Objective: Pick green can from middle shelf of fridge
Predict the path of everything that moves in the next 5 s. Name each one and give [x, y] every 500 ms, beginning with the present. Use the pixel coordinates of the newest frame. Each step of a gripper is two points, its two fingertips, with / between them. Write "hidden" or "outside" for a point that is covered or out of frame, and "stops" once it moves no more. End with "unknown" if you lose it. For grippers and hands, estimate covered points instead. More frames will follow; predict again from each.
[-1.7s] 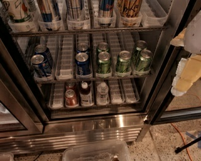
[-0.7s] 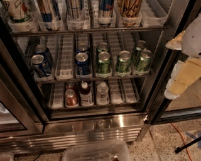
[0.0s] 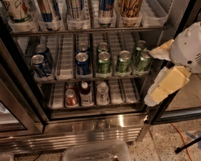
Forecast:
robot gripper: [147, 103]/[150, 53] [142, 103]/[147, 52] [136, 106]/[146, 53] [129, 106]/[146, 53] [125, 98]/[148, 49] [122, 95]/[146, 48] [118, 92]/[144, 47] [120, 93]/[150, 58] [133, 89]/[171, 68] [135, 90]/[173, 72] [134, 91]/[172, 75]

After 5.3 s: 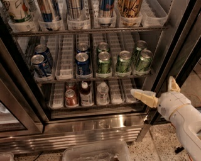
robot gripper: [131, 92]/[171, 77] [118, 96]/[157, 78] [109, 100]/[147, 78] [105, 101]/[142, 79] [106, 98]/[143, 80] [106, 94]/[143, 76] [106, 90]/[143, 73] [106, 86]/[143, 70] [107, 83]/[144, 68] [116, 76]/[133, 69] [116, 75]/[132, 69]

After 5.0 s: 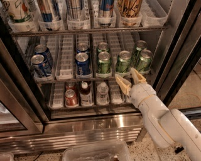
green soda can: [124, 63] [124, 63] [124, 63] [124, 63] [124, 63] [124, 63] [124, 63] [124, 62] [124, 61] [124, 61] [125, 58]
robot gripper: [116, 75]/[132, 69] [115, 75]/[133, 68] [114, 76]/[137, 67] [114, 73]/[136, 65] [113, 71]/[134, 62] [113, 68]/[133, 60] [114, 65]/[133, 58] [113, 62]/[133, 56] [113, 61]/[132, 56] [114, 60]/[132, 55] [114, 58]/[133, 53]

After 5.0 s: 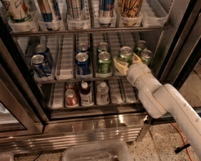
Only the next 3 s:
green soda can: [125, 58] [125, 54] [126, 53] [124, 58] [122, 63] [118, 67] [115, 70]
robot gripper: [114, 58]/[133, 53] [114, 54]/[135, 48] [114, 54]/[135, 47] [113, 61]/[134, 52] [111, 68]/[131, 56] [107, 75]/[127, 59] [104, 79]/[123, 61]

